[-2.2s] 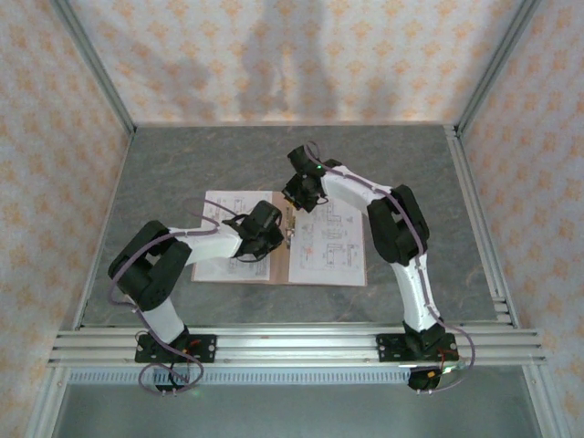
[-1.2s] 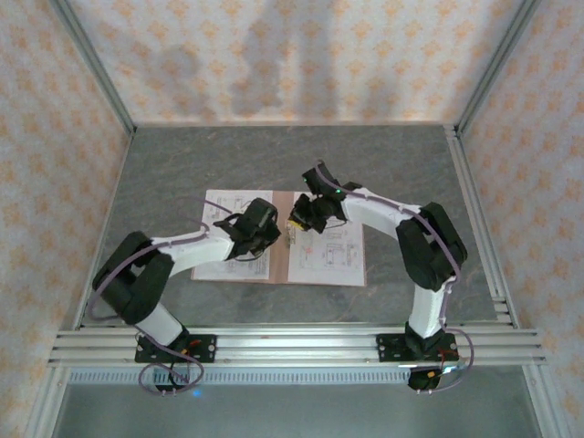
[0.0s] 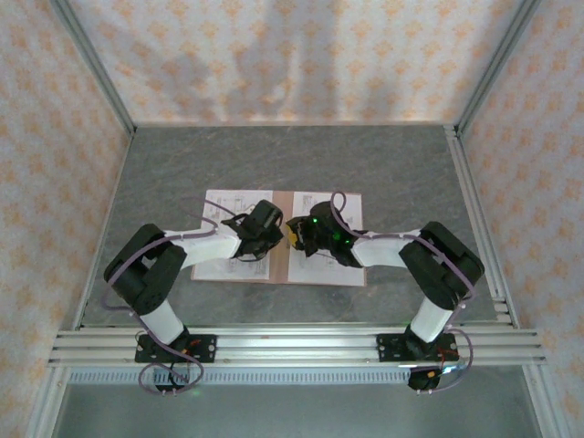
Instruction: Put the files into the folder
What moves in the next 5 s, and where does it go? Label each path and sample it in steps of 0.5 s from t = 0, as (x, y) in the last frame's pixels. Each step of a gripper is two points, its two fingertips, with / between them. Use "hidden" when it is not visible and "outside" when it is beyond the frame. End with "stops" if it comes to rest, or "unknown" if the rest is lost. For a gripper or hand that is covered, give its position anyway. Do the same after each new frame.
robot's right gripper: (287, 226)/(289, 234) (287, 229)/(288, 234) (285, 231)/(286, 234) (285, 231)/(286, 234) (286, 231)/(287, 233) (285, 230)/(285, 230) (290, 238)/(290, 239) (291, 242)/(291, 242) (293, 244)/(293, 244) stops

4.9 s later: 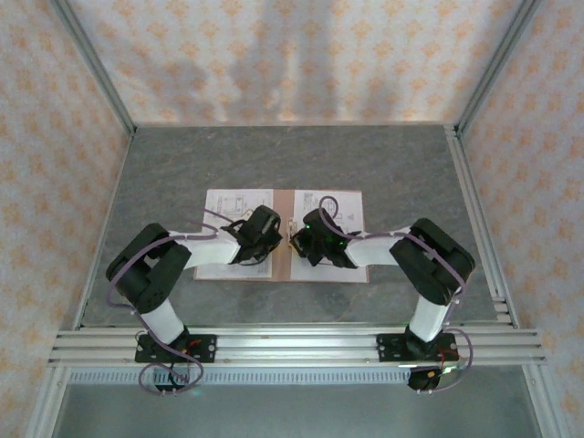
robot's left gripper: (273, 240)/(273, 240) (273, 240)/(273, 240) (273, 239)/(273, 239) (273, 238)/(273, 238) (273, 237)/(273, 237) (273, 236)/(273, 235) (277, 236)/(277, 236) (276, 234)/(277, 233) (202, 236)/(215, 225) (187, 282)/(201, 269) (189, 278)/(202, 265)
robot's right gripper: (295, 245)/(295, 245) (295, 245)/(295, 245) (296, 245)/(296, 246) (294, 243)/(294, 243) (292, 241)/(293, 241) (293, 241)/(293, 241) (293, 238)/(298, 242) (305, 230)/(312, 235) (323, 234)/(324, 235) (315, 236)/(317, 236) (291, 230)/(294, 231)

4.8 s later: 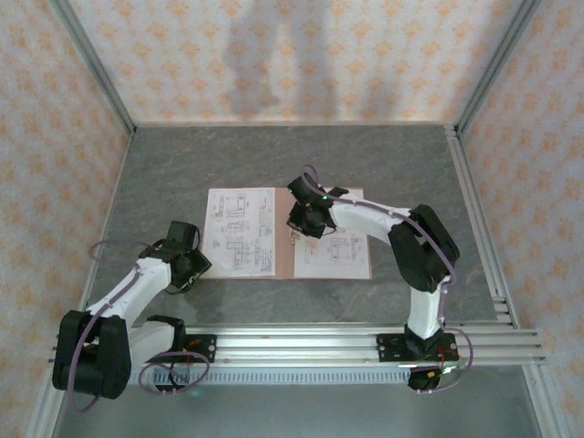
robot's left gripper: (188, 279)/(202, 267) (188, 278)/(202, 265) (186, 277)/(200, 263) (186, 277)/(200, 263) (191, 275)/(205, 260) (192, 274)/(205, 259) (197, 270)/(213, 258) (200, 260)/(218, 252) stops
robot's right gripper: (296, 227)/(298, 228) (293, 231)/(296, 233) (292, 230)/(299, 233) (285, 219)/(293, 222) (290, 225)/(296, 227) stops

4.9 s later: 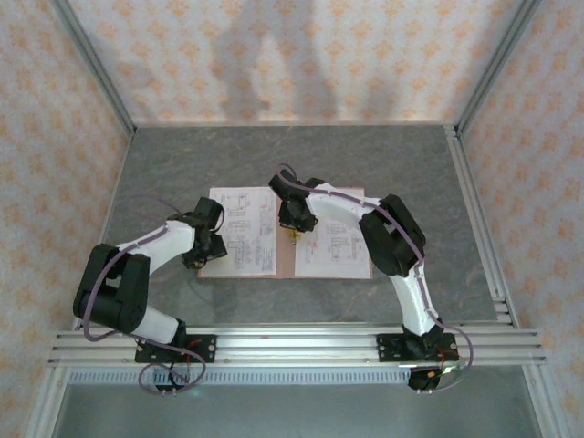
pink folder with metal clip: (286, 233) (287, 233) (292, 230) (295, 228) (297, 227) (301, 226) (308, 223) (318, 219) (320, 214) (317, 208) (316, 211)
white sheet with technical drawings: (331, 234) (332, 234) (337, 226) (339, 225) (339, 224) (339, 224) (340, 224) (341, 224) (336, 221) (326, 217) hidden
robot's left gripper: (197, 260)/(217, 253) (198, 261)/(220, 252) (210, 264)/(231, 253) (213, 252)/(233, 239) (226, 237)/(243, 225) (239, 233)/(254, 222) (260, 220)/(274, 210) (297, 210)/(309, 202) (320, 208)/(330, 201) (339, 215)/(351, 209) (338, 234)/(351, 228)
robot's right gripper: (290, 225)/(296, 227) (291, 225)/(297, 227) (295, 223)/(301, 224) (297, 222)/(303, 223) (299, 221)/(305, 222) (299, 221)/(305, 222) (299, 220)/(305, 222) (300, 219)/(305, 222) (306, 211)/(311, 215) (342, 202)/(346, 207) (382, 190)/(389, 198)

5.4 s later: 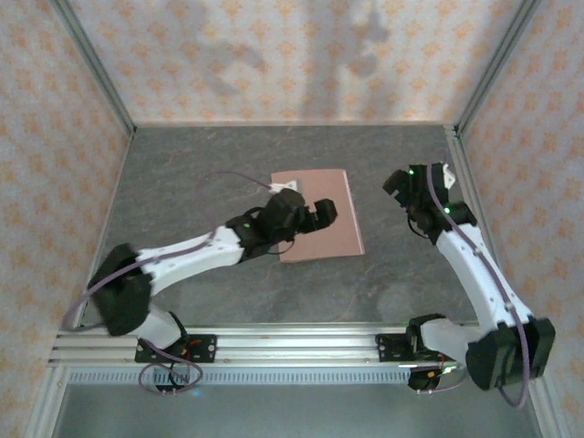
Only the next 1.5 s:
robot's left gripper: (304, 218)/(332, 209) (181, 221)/(217, 215) (155, 221)/(189, 212) (169, 213)/(201, 207)
robot's right gripper: (396, 183)/(423, 206) (404, 218)/(436, 230) (399, 206)/(430, 215) (396, 195)/(427, 203)

